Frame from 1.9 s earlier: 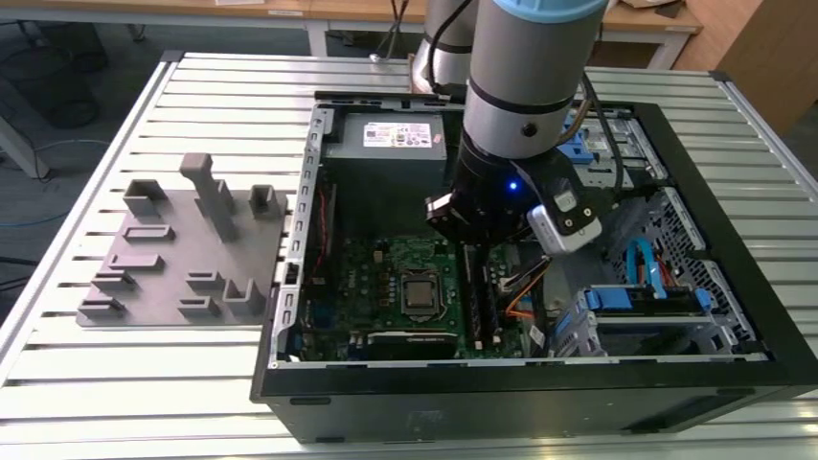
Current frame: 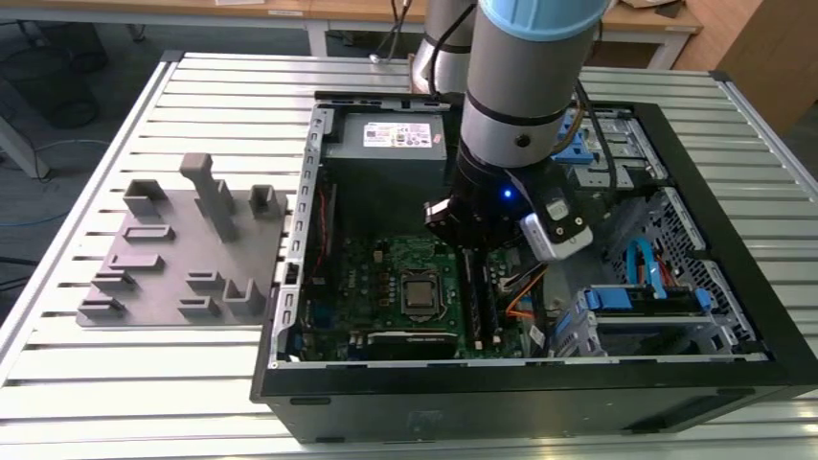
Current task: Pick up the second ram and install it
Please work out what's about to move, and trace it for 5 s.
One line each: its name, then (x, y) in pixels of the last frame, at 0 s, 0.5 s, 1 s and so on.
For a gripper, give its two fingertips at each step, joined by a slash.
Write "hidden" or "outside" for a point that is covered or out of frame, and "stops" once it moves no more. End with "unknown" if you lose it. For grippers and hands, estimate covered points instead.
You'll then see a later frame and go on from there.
gripper: (476, 265)/(475, 265) (474, 262)/(473, 262) (471, 254)/(471, 254) (469, 246)/(469, 246) (469, 247)/(468, 247) (468, 248)/(467, 248) (467, 250)/(467, 250) (467, 250)/(466, 250) (468, 248)/(467, 248) (469, 259)/(468, 259) (470, 271)/(470, 271)

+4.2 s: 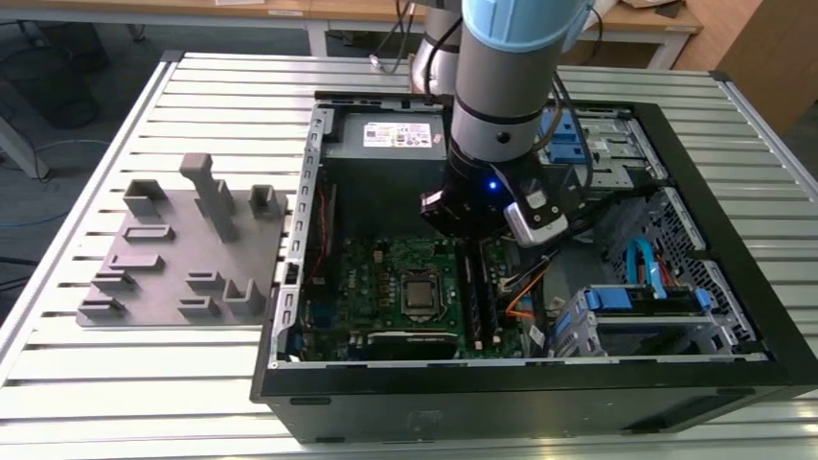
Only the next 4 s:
gripper: (468, 252)/(468, 252) (469, 264)/(469, 264) (471, 277)/(471, 277) (473, 290)/(472, 290) (474, 300)/(473, 300) (473, 303)/(473, 303) (473, 303)/(473, 303) (476, 290)/(476, 290) (476, 283)/(475, 283)

